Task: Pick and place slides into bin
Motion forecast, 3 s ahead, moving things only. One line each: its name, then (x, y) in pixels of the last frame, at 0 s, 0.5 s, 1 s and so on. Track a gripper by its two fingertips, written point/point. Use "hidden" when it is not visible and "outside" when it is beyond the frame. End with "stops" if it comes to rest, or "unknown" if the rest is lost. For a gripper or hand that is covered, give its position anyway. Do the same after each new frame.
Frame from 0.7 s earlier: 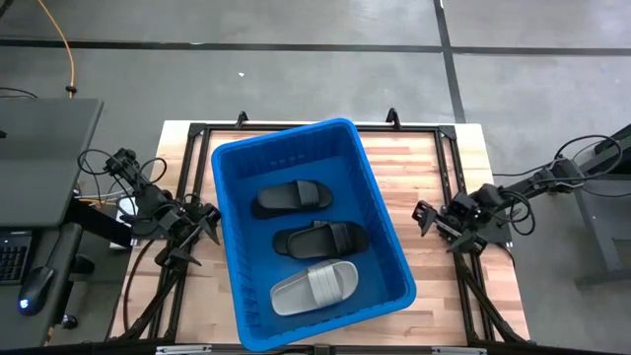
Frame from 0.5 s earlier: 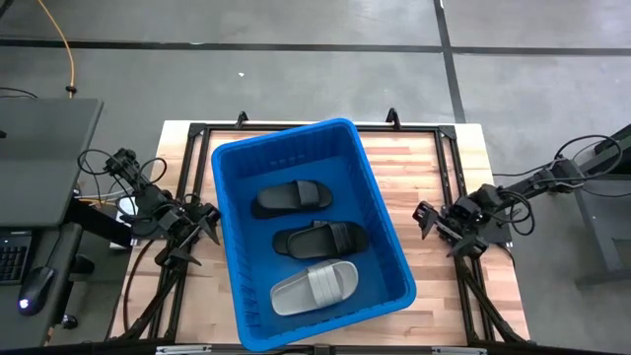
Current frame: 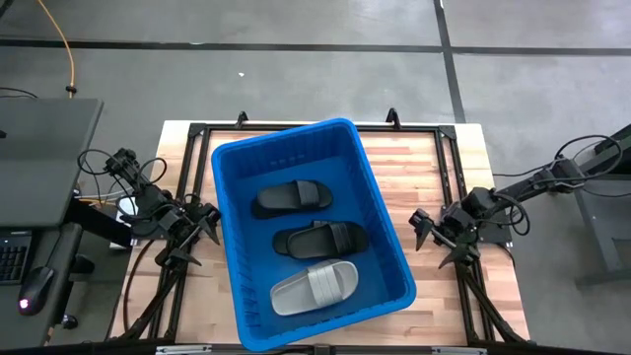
robot's right gripper: (439, 268)/(418, 252) (439, 267)/(416, 253) (432, 270)/(410, 257) (426, 272)/(406, 260) stops

